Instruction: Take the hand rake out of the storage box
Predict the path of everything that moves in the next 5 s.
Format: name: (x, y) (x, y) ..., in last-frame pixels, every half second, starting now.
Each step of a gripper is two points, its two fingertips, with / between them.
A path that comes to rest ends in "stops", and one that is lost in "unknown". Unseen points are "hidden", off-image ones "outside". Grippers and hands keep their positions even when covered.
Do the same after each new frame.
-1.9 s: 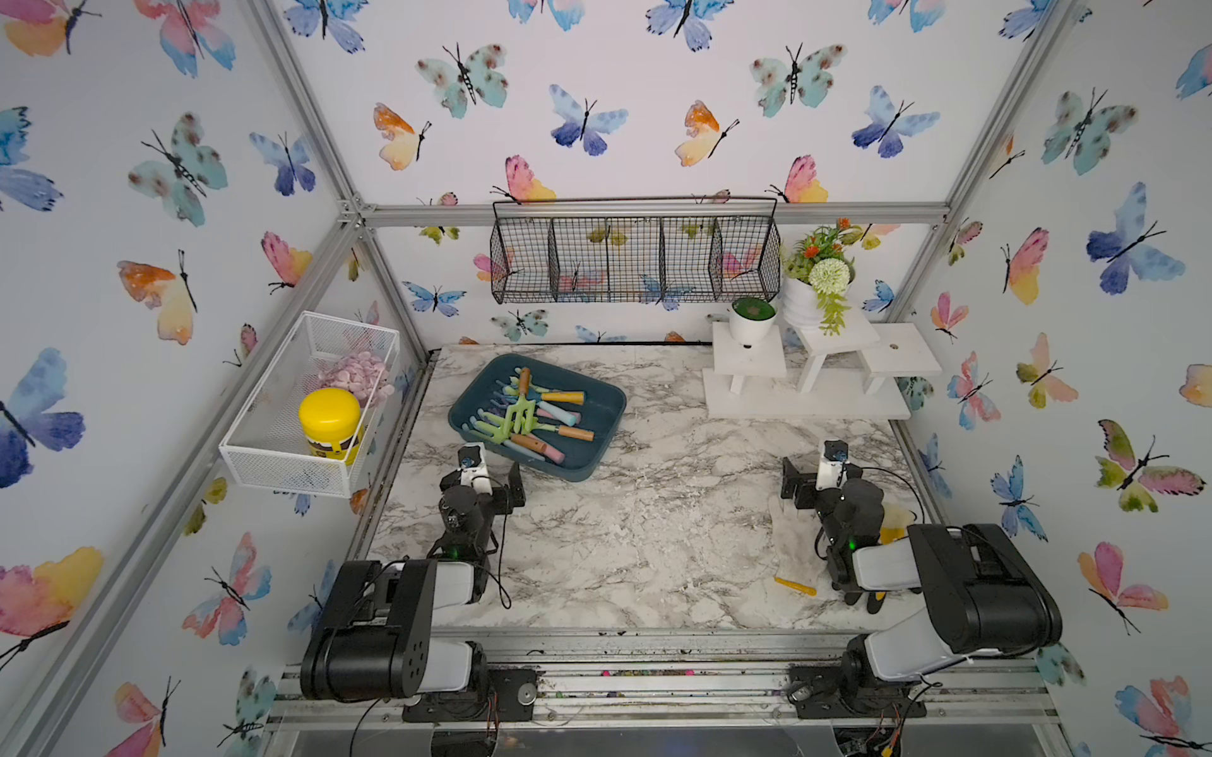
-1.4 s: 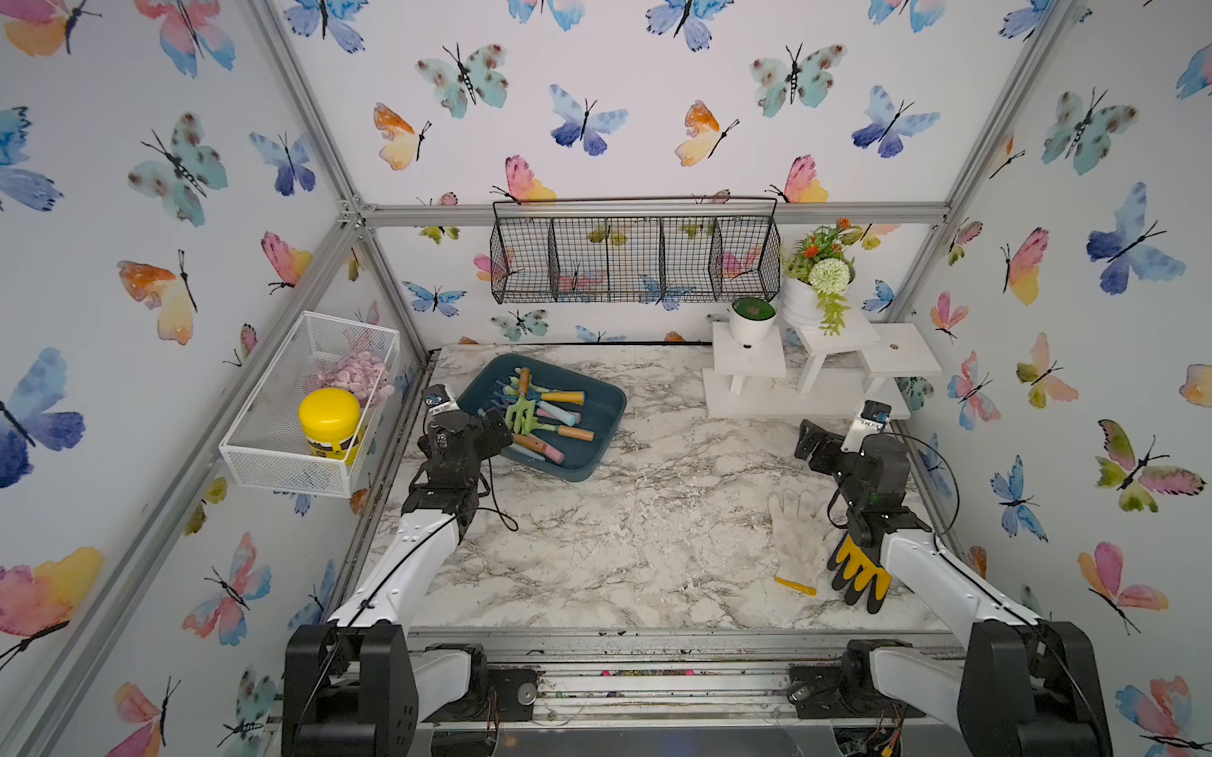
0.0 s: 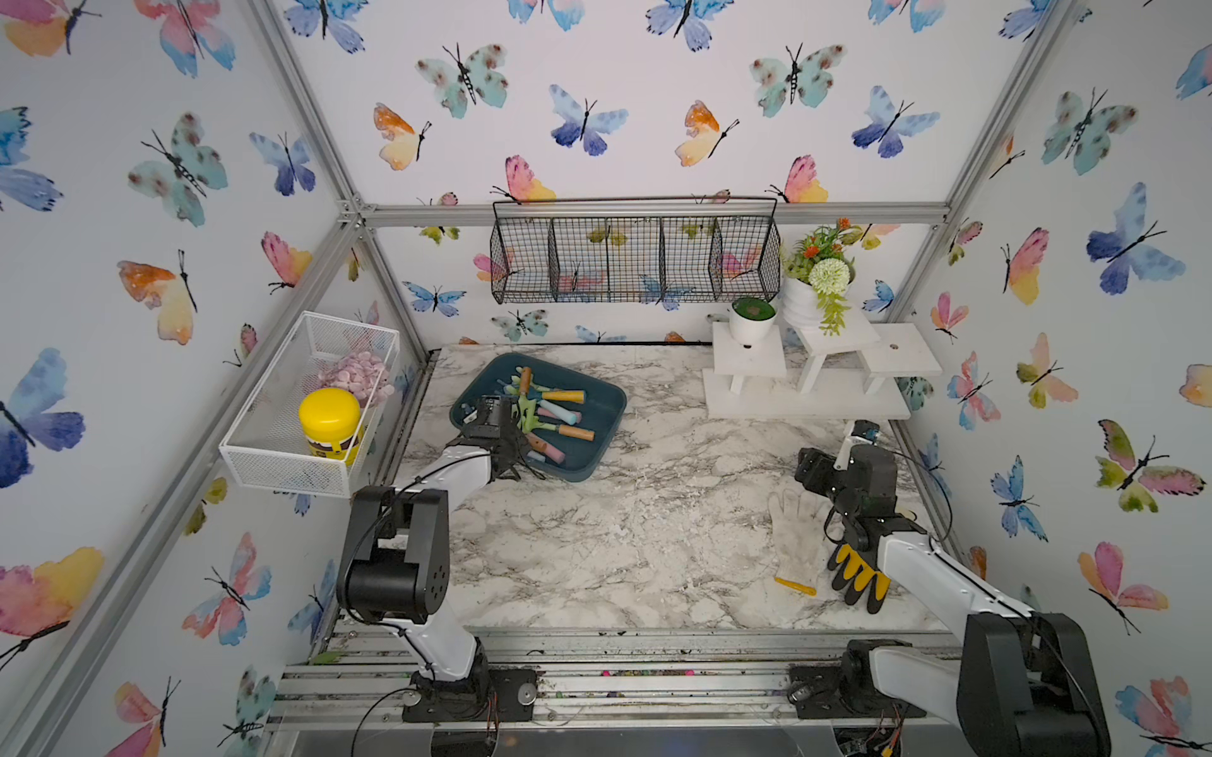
teal storage box: (538, 416) (582, 434) (623, 455) (639, 469) (642, 479) stops
blue rake with yellow handle: (545, 394) (600, 410) (647, 433) (668, 452) (673, 463) stops
green fork with wooden handle: (509, 433) (551, 432) (591, 443) (608, 454) (611, 461) stops
purple fork with pink handle: (525, 439) (560, 442) (595, 453) (612, 464) (617, 472) stops
light blue fork: hidden (559, 441) (580, 448) (598, 456) (603, 462) stops
green rake with long wooden handle: (553, 426) (591, 442) (629, 467) (645, 485) (647, 496) stops
long-tined green fork with wooden handle: (521, 401) (569, 407) (617, 421) (641, 435) (648, 443) stops
green rake with pale blue handle: (543, 407) (590, 422) (632, 442) (650, 458) (654, 467) stops
left gripper: (517, 437)/(508, 449) (544, 451)/(533, 458) (572, 465)/(562, 470) (585, 472)/(575, 476) (587, 475)/(577, 477) (589, 477)/(579, 478) (592, 478)/(583, 480) (591, 474)/(581, 481) (589, 467)/(578, 481) (584, 454)/(579, 481) (578, 492)/(572, 524)
right gripper: (801, 449)/(795, 475) (800, 449)/(795, 475) (787, 446)/(786, 475) (769, 445)/(778, 476) (755, 446)/(775, 477) (749, 450)/(773, 480) (748, 450)/(773, 481) (745, 450)/(770, 481) (740, 450)/(767, 481) (707, 445)/(727, 474) (687, 448)/(706, 475)

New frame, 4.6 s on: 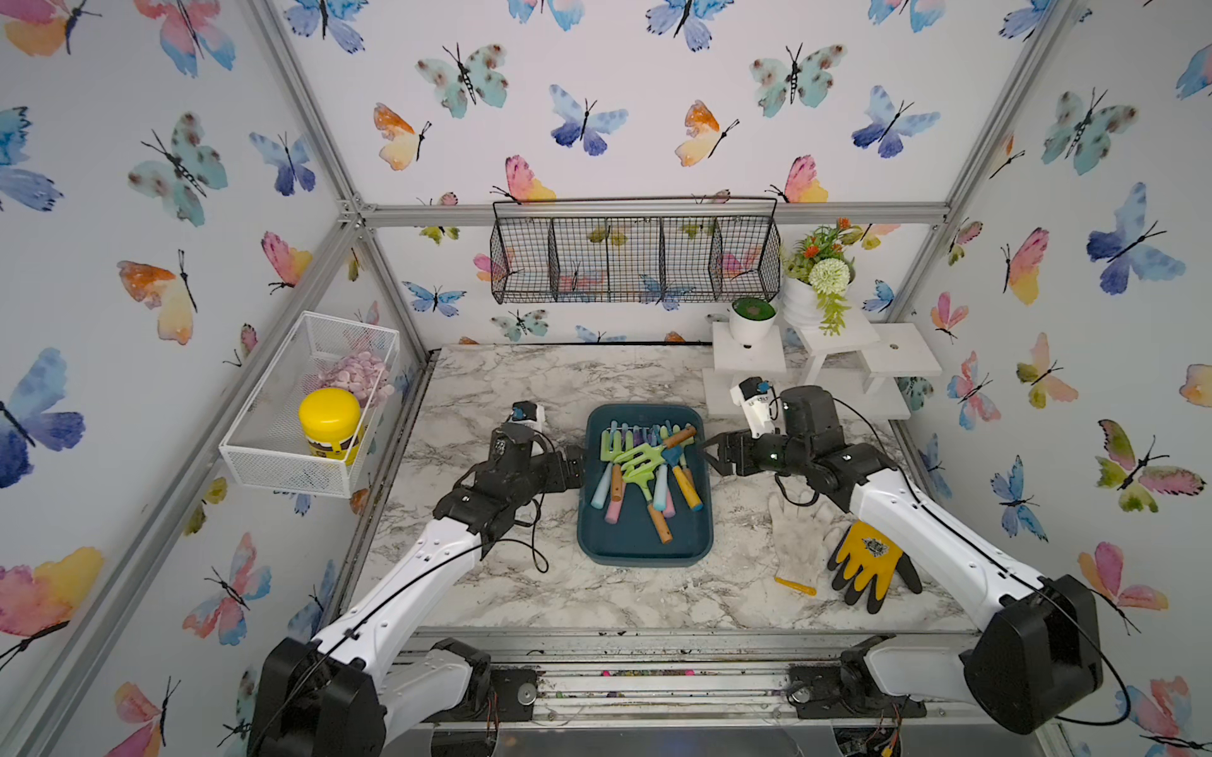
blue rake with yellow handle: (678, 469) (678, 469) (678, 469) (678, 469) (678, 469) (678, 468) (674, 466) (678, 473) (671, 487) (659, 487) (659, 489)
long-tined green fork with wooden handle: (655, 449) (655, 449) (655, 449) (655, 449) (655, 450) (655, 449) (645, 440) (651, 455) (639, 467) (617, 459) (643, 461)
left gripper: (583, 452)/(579, 481) (577, 493)/(571, 525) (573, 503)/(566, 538) stops
right gripper: (703, 445)/(722, 473) (685, 450)/(704, 476) (671, 464)/(688, 484) (666, 472)/(684, 487) (668, 482)/(685, 488) (674, 483)/(687, 481) (671, 479)/(684, 474) (677, 489)/(691, 484) (666, 504)/(681, 497) (651, 502)/(665, 494) (658, 502)/(670, 494)

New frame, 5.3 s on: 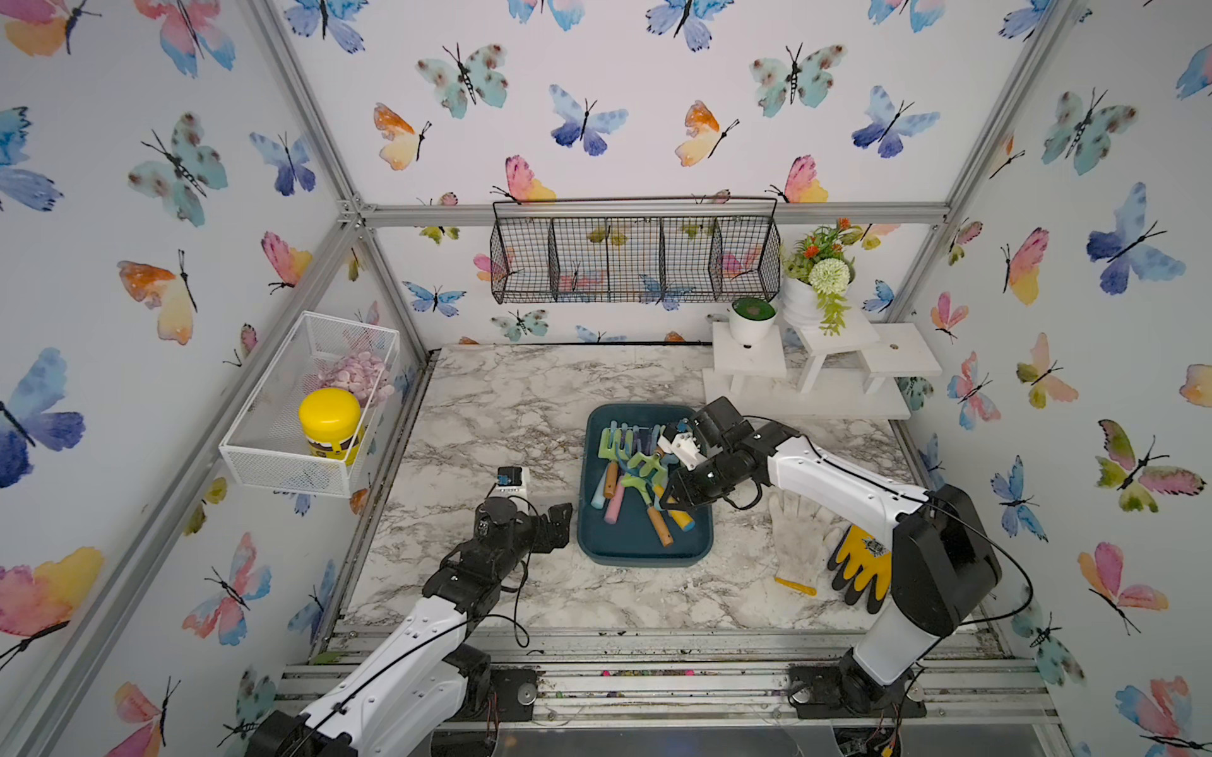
blue rake with yellow handle: (661, 490) (650, 457) (715, 447) (740, 458) (729, 459) stops
long-tined green fork with wooden handle: (661, 464) (675, 488) stops
left gripper: (572, 505)/(564, 541) (572, 505)/(564, 541) (572, 505)/(564, 541) (572, 505)/(564, 541) (572, 505)/(564, 541) (572, 505)/(564, 541) (579, 479)/(573, 515) (603, 455)/(595, 487) (616, 463)/(602, 485) (624, 471)/(605, 483) (623, 476)/(607, 480)
right gripper: (663, 502)/(674, 494) (652, 480)/(664, 471) (715, 474)/(728, 468) (738, 483)/(751, 479) (725, 478)/(739, 476) (720, 479)/(737, 477) (723, 470)/(738, 485) (728, 465)/(742, 497) (728, 479)/(743, 512) (727, 491)/(744, 523) (725, 492)/(744, 524)

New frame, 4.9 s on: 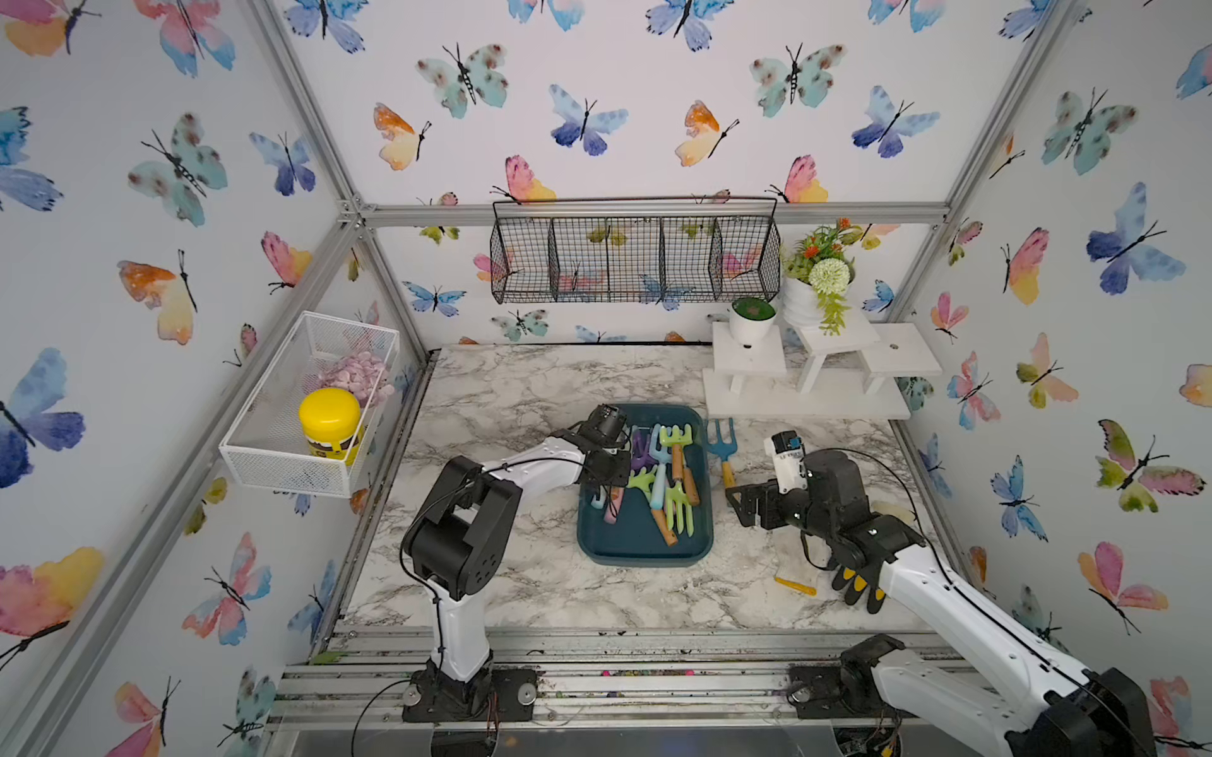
green fork with wooden handle: (615, 462) (615, 458) (608, 439) (585, 423) (561, 409) (572, 404) stops
left gripper: (625, 477)/(608, 481) (619, 475)/(606, 477) (610, 460)/(597, 460) (586, 446)/(572, 446) (565, 429)/(552, 429) (576, 422)/(565, 422) (578, 421)/(567, 421) (581, 422)/(567, 422) (591, 431)/(573, 434) (603, 445)/(584, 455) (615, 459)/(595, 476)

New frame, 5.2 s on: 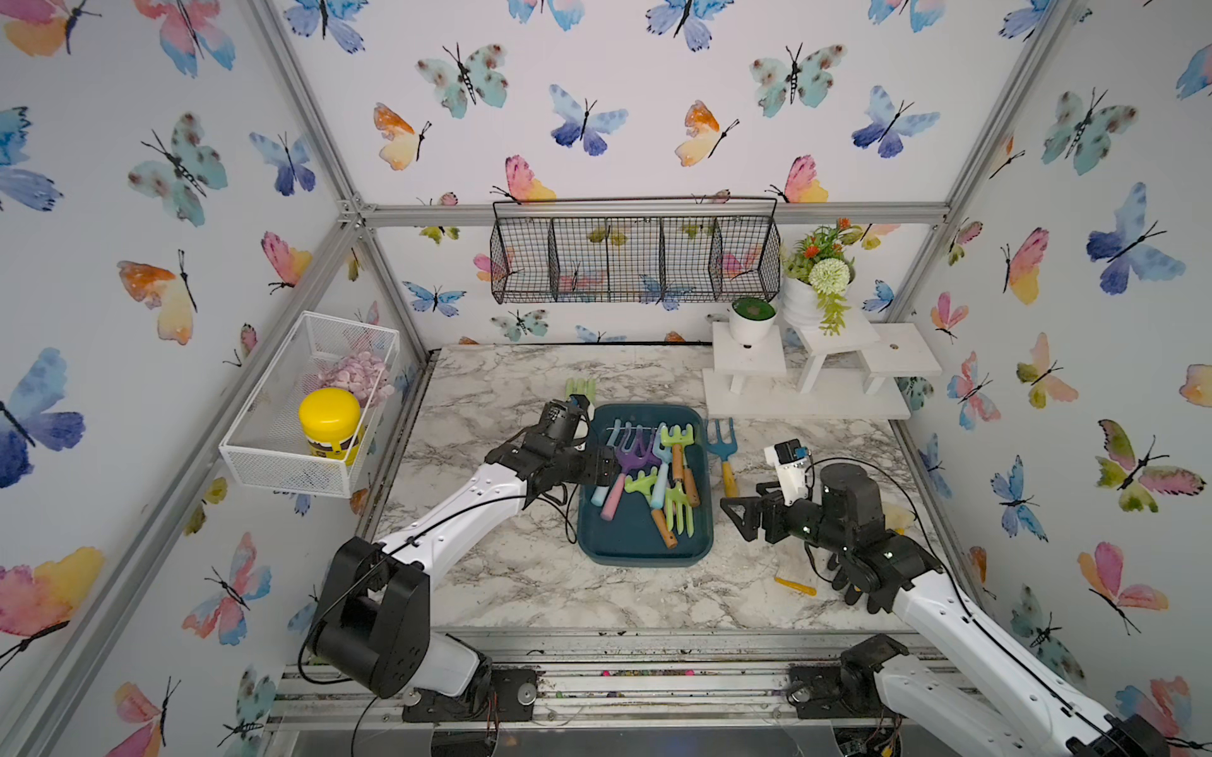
purple fork with pink handle: (625, 473) (625, 473) (625, 473) (626, 473) (627, 473) (619, 451) (597, 415) (549, 396) stops
left gripper: (619, 464)/(598, 483) (624, 479)/(602, 491) (629, 492)/(606, 498) (627, 494)/(610, 496) (625, 495)/(613, 494) (615, 483)/(604, 480) (596, 455)/(584, 453) (553, 437)/(540, 437) (553, 431)/(541, 431) stops
right gripper: (720, 502)/(746, 539) (720, 502)/(746, 539) (720, 502)/(746, 539) (719, 502)/(745, 539) (718, 503)/(744, 539) (718, 503)/(744, 539) (718, 503)/(744, 539) (716, 503)/(744, 541) (708, 493)/(734, 526) (693, 458)/(716, 489) (687, 447)/(710, 477)

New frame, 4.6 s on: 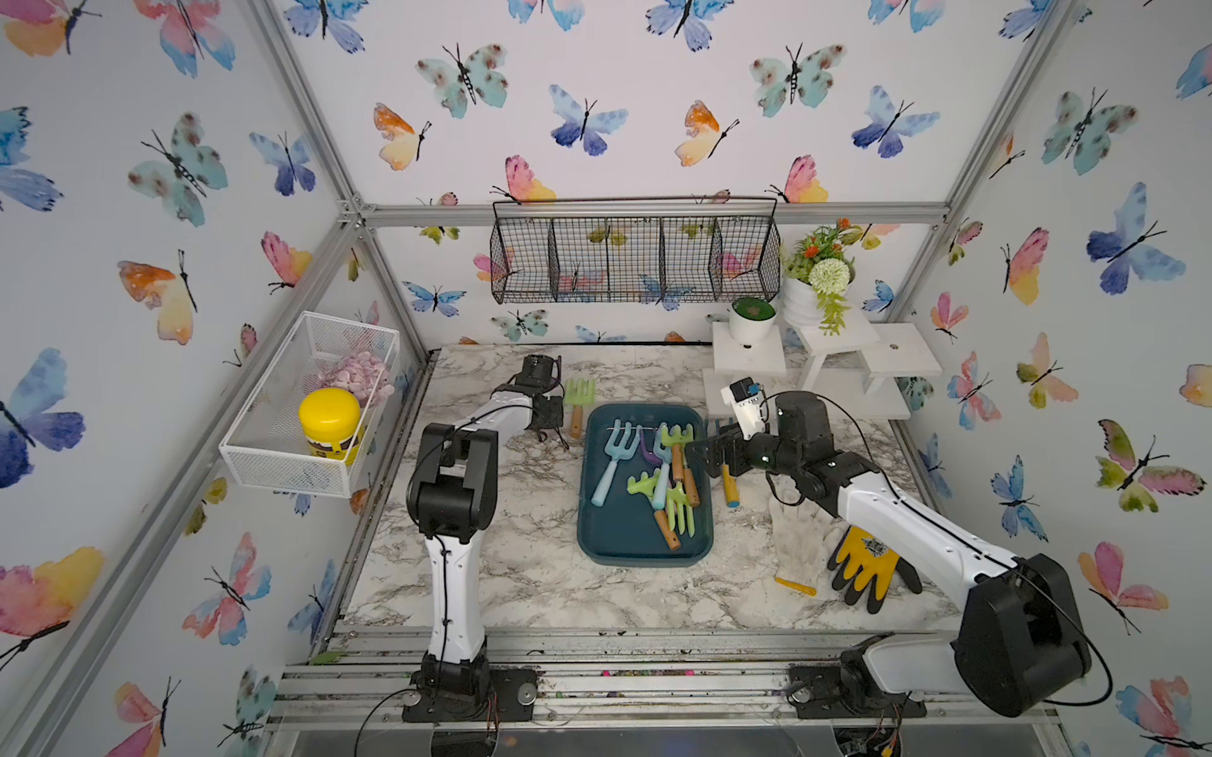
left gripper: (549, 426)/(538, 426) (551, 426)/(540, 426) (555, 426)/(536, 426) (562, 424)/(536, 426) (595, 403)/(574, 420) (631, 437)/(607, 455) (630, 467)/(603, 475) (624, 481)/(602, 479) stops
right gripper: (687, 447)/(710, 477) (687, 447)/(710, 477) (687, 447)/(710, 477) (686, 447)/(712, 477) (693, 469)/(725, 503) (703, 478)/(734, 515) stops

